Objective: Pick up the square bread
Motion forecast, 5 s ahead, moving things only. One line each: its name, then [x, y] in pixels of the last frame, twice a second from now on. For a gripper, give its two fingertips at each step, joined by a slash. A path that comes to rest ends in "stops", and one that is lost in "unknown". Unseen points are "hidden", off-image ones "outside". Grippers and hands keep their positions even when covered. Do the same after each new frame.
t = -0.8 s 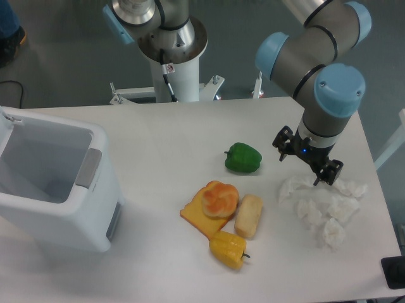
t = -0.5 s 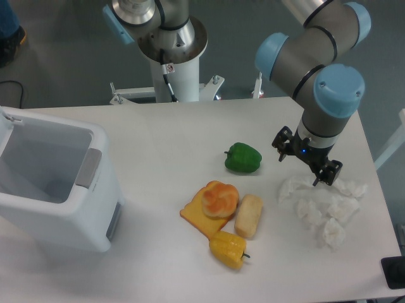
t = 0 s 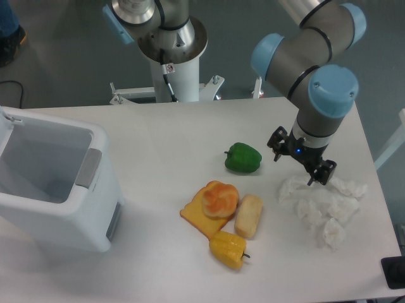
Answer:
pale rectangular bread loaf: [249, 216] [249, 216] [249, 216] [249, 216] [249, 216] [249, 216] [249, 216] [251, 218] [254, 222] [260, 226] [283, 232]
gripper: [310, 181]/[279, 159] [294, 182]/[262, 164] [267, 180]/[234, 168] [268, 194]/[234, 181] [279, 215]/[246, 203] [277, 220]/[245, 208] [267, 217]/[236, 205] [267, 218]/[239, 207] [263, 219]/[245, 212] [266, 218]/[254, 214] [291, 226]/[283, 223]

